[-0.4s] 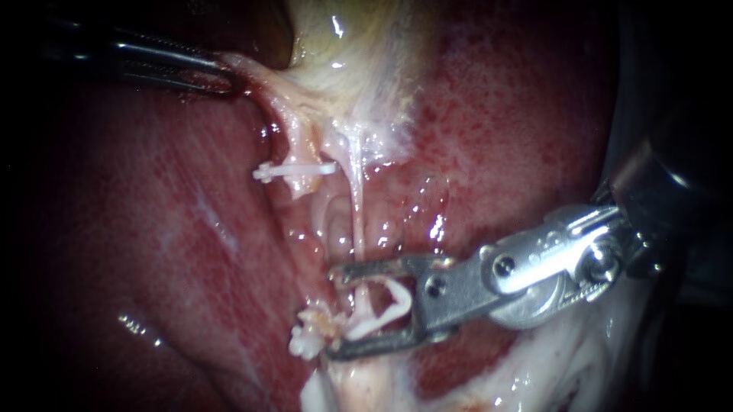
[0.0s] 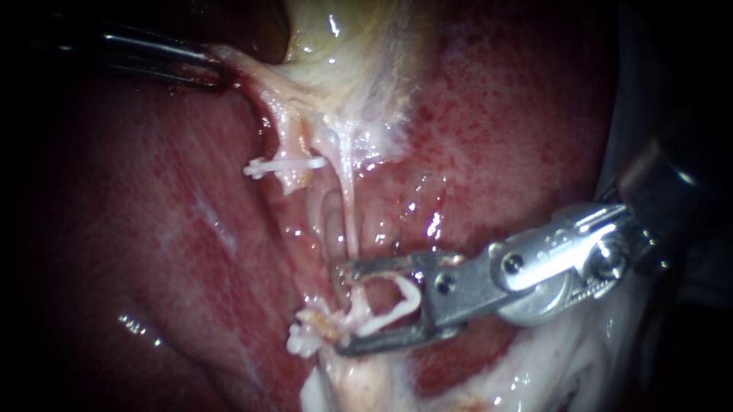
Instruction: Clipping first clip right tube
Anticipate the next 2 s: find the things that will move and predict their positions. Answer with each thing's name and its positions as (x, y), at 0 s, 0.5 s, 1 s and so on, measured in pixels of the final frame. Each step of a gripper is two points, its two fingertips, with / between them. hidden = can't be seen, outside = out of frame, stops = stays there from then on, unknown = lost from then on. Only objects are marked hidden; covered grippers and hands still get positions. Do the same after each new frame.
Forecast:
open white surgical clip: (387, 302) (409, 276) (371, 279) (350, 296) (347, 315)
closed white surgical clip: (285, 166) (276, 161) (275, 161) (274, 161) (268, 165)
right gripper: (341, 270)/(338, 349) (372, 248)/(366, 317) (331, 256)/(330, 317) (308, 275)/(308, 335) (298, 299)/(301, 357)

